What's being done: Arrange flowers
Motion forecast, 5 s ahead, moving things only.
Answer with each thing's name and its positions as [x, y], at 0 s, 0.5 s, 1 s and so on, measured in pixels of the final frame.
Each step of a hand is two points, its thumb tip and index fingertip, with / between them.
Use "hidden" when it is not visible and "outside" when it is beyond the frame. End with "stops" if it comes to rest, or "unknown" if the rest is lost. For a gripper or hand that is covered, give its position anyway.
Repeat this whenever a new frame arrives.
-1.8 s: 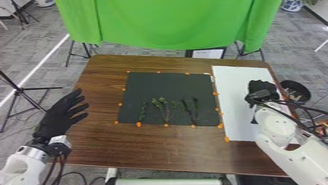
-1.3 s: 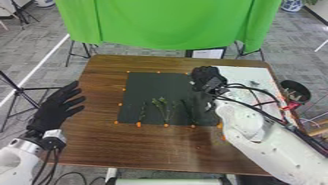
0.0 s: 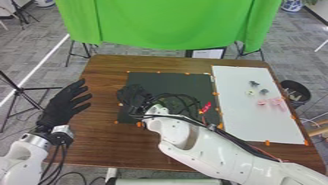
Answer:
white flower: [122, 105] [127, 107] [129, 105] [129, 110] [130, 113] [133, 116] stops
left hand: [90, 104]/[91, 96] [91, 104]/[92, 95] [90, 104]/[91, 95] [90, 105]/[91, 95] [90, 105]/[91, 96] [87, 106]/[89, 96] [85, 108]/[86, 99] [84, 110]/[85, 102] [83, 113]/[83, 103] stops
right hand: [126, 107]/[121, 103] [129, 109]/[124, 105] [132, 107]/[127, 103] [132, 111]/[126, 107] [133, 113]/[126, 108] [133, 110]/[128, 97] [143, 100]/[144, 81] [182, 85]/[185, 65] [250, 87]/[261, 68] [258, 105]/[265, 90] [258, 109]/[262, 98]

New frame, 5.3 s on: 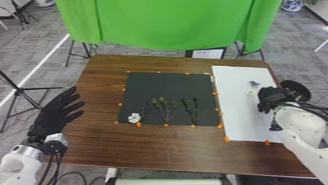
left hand: [83, 112]/[83, 103] [83, 113]/[84, 103] [85, 110]/[86, 101] [87, 108]/[88, 99] [88, 106]/[89, 97] [89, 106]/[90, 96] [88, 106]/[89, 97] [85, 109]/[86, 100] [84, 111]/[84, 102] stops
right hand: [260, 110]/[259, 105] [252, 106]/[249, 101] [208, 101]/[204, 96] [165, 96]/[160, 90] [140, 94]/[135, 88] [143, 97]/[138, 91] [143, 91]/[138, 80] [180, 76]/[180, 58] [258, 84]/[270, 63] [267, 102]/[281, 85] [267, 108]/[277, 96]

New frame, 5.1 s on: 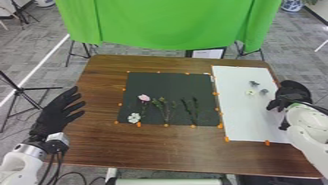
large pink flower: [278, 103] [272, 103] hidden hidden [163, 99] stops
right hand: [268, 108]/[276, 98] [270, 103]/[266, 97] [197, 87]/[193, 81] [176, 93]/[171, 87] [162, 98]/[157, 92] [162, 95]/[156, 89] [182, 75]/[180, 60] [221, 82]/[226, 67] [246, 94]/[254, 81] [246, 97]/[250, 88] [247, 90]/[249, 84]

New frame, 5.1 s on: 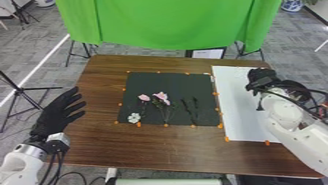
cream daisy: [250, 93] hidden hidden hidden [171, 87] [172, 98] [172, 104] [171, 105] [171, 107] stops
right hand: [247, 89]/[249, 83] [242, 95]/[249, 86] [216, 93]/[219, 85] [190, 91]/[189, 84] [173, 92]/[170, 86] [173, 101]/[169, 95] [173, 106]/[169, 100] [189, 102]/[188, 93] [217, 94]/[220, 80] [245, 86]/[252, 67] [248, 86]/[254, 69]

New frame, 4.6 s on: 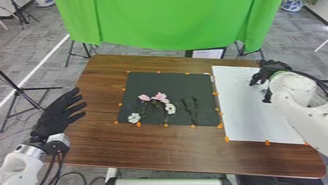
grey-blue flower: [264, 92] [261, 93] [259, 94] [257, 95] hidden hidden hidden [189, 85] hidden hidden hidden
right hand: [250, 84]/[258, 64] [248, 86]/[253, 70] [245, 88]/[248, 77] [243, 90]/[245, 83] [246, 94]/[247, 87] [249, 98]/[248, 92] [227, 95]/[226, 90] [190, 89]/[188, 83] [192, 93]/[191, 87] [192, 97]/[191, 90] [192, 97]/[192, 91]

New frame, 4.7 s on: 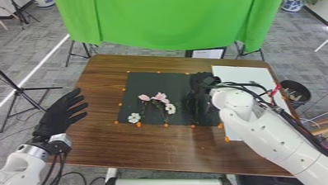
grey-blue flower: hidden hidden hidden [195, 96] [191, 94] [187, 92] [186, 91] stops
dark grey-green flower: [254, 84] [254, 84] [254, 84] [254, 84] [254, 84] [254, 84] hidden hidden hidden hidden [246, 89]
right hand: [192, 98]/[192, 91] [192, 97]/[193, 90] [193, 97]/[194, 90] [193, 96]/[195, 89] [191, 94]/[194, 87] [189, 93]/[193, 85] [200, 91]/[205, 80] [219, 88]/[227, 74] [238, 86]/[248, 68] [248, 92]/[255, 81] [246, 96]/[246, 90]

